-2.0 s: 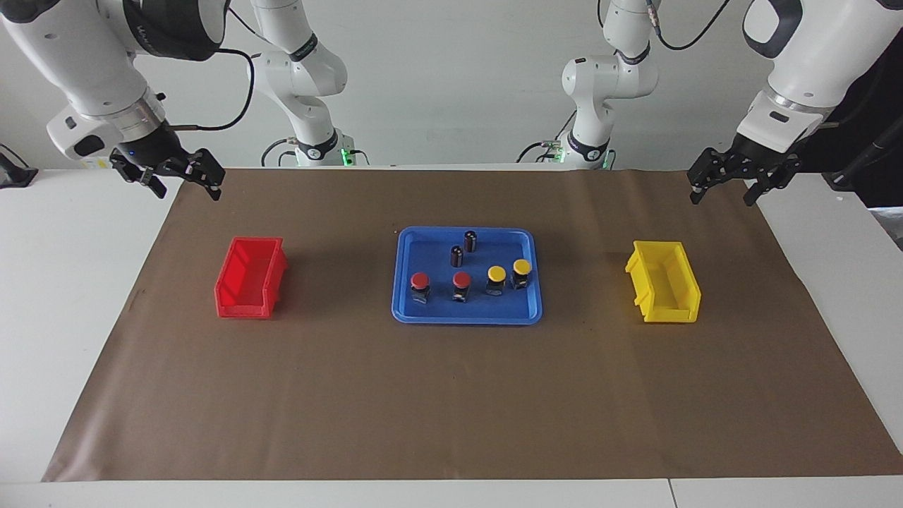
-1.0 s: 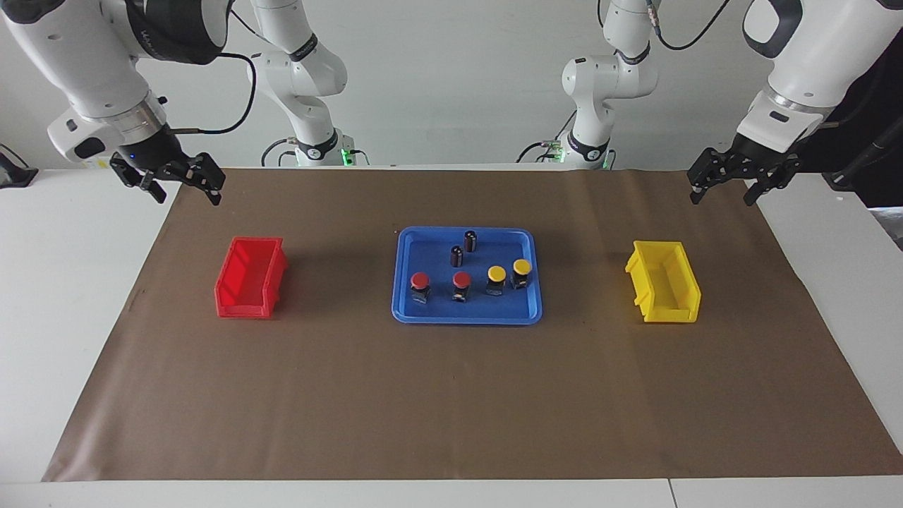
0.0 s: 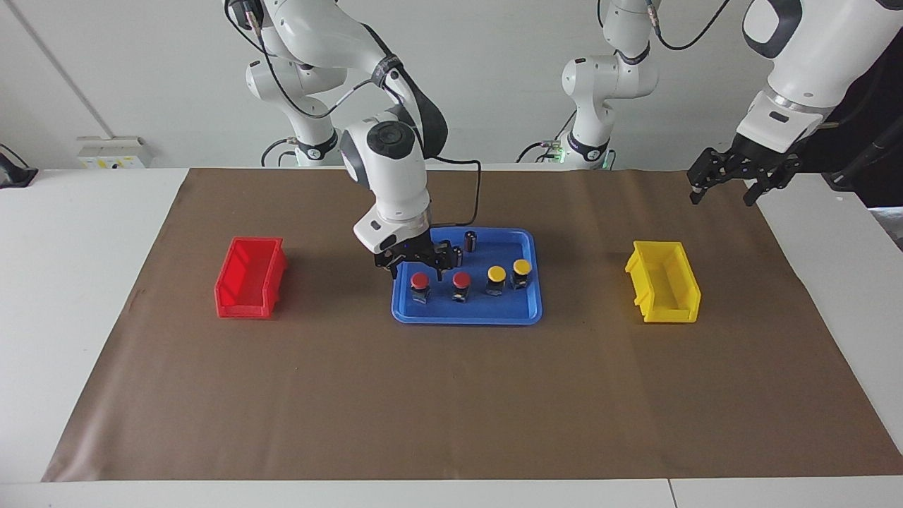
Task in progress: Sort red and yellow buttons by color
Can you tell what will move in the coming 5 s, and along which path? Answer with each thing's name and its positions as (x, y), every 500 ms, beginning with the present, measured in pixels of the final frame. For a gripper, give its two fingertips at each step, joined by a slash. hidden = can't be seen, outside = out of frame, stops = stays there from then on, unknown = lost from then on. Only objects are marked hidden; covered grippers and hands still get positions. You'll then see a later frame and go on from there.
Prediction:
red button: (419, 286) (388, 278) (357, 269) (327, 260) (239, 254) (249, 262) stops
yellow button: (521, 274) (521, 274) (521, 274) (521, 274) (521, 274) (521, 274) (521, 274) (531, 268) (590, 252) (664, 259) (665, 267)
robot's left gripper: (697, 201)/(747, 202) (697, 201)/(747, 202) (696, 201)/(746, 202) (616, 235)/(661, 232) (516, 273)/(547, 273) (510, 273)/(539, 273) (510, 271)/(538, 271) (513, 270)/(530, 269) (601, 242)/(620, 241) (668, 251)/(687, 251) (664, 262)/(681, 263)
robot's right gripper: (396, 276)/(438, 278) (404, 285)/(436, 285) (411, 288)/(428, 288) (326, 261)/(347, 260) (226, 253)/(246, 250) (237, 263)/(255, 261) (243, 265)/(260, 262) (236, 264)/(262, 260) (300, 249)/(340, 245) (448, 262)/(484, 264) (446, 279)/(477, 281)

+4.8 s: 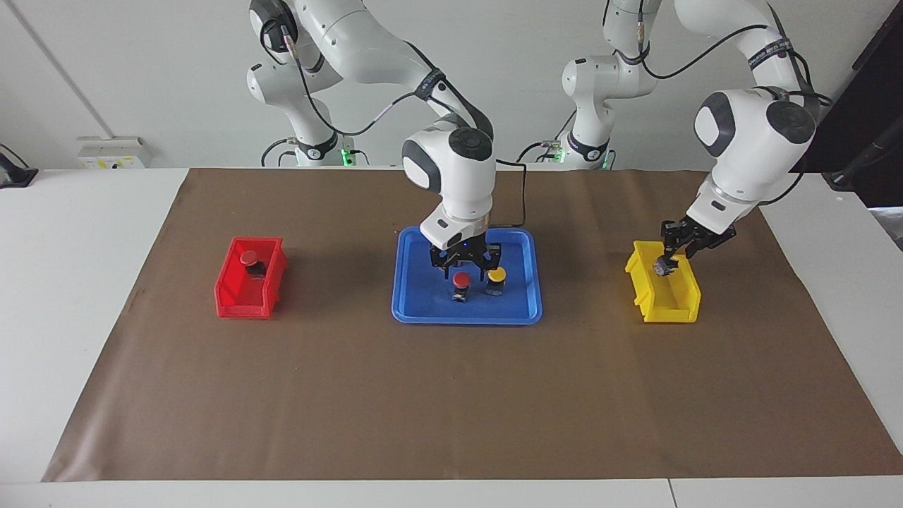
red button: (461, 286) (458, 286) (367, 279) (276, 272) (240, 278) (242, 284) stops
yellow button: (495, 279) (495, 279) (495, 279) (495, 279) (495, 279) (495, 279) (495, 279) (498, 281) (553, 283) (639, 290) (701, 296)
robot's left gripper: (669, 256)/(687, 256) (663, 266)/(680, 266) (658, 264)/(678, 264) (672, 262)/(705, 263) (573, 263)/(615, 262) (486, 273)/(526, 271) (481, 280)/(518, 278) (492, 283)/(508, 281) (549, 284)/(567, 280) (698, 294)/(718, 290) (705, 295)/(724, 292)
robot's right gripper: (447, 277)/(479, 279) (447, 281)/(475, 283) (438, 282)/(457, 283) (272, 263)/(293, 262) (218, 279)/(238, 276) (231, 281)/(250, 278) (235, 284)/(254, 281) (205, 271)/(250, 264) (156, 203)/(211, 195) (157, 209)/(211, 203) (158, 208)/(213, 203)

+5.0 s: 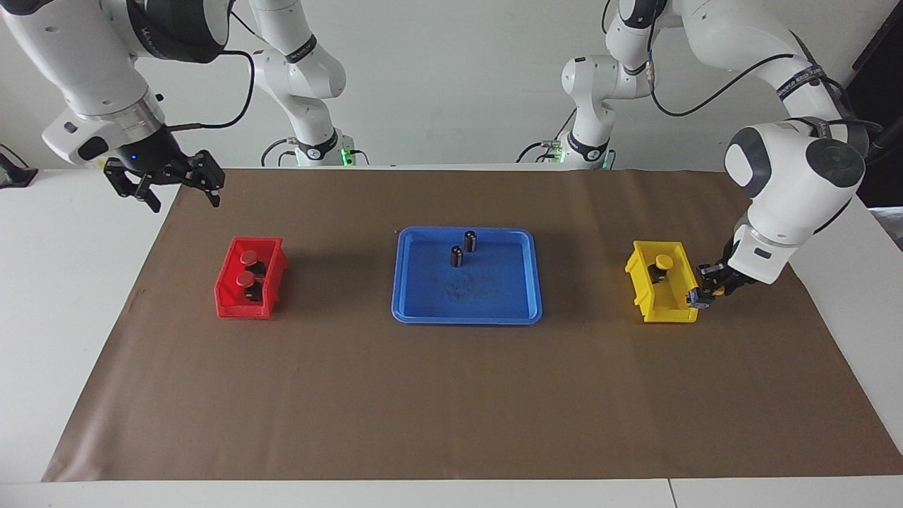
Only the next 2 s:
yellow button: (703, 296) (683, 289) (673, 290) stops
robot's left gripper: (708, 295)/(727, 292) (687, 292)/(704, 289) (675, 290)/(692, 287) (667, 298)/(689, 294) (685, 286)/(717, 280)

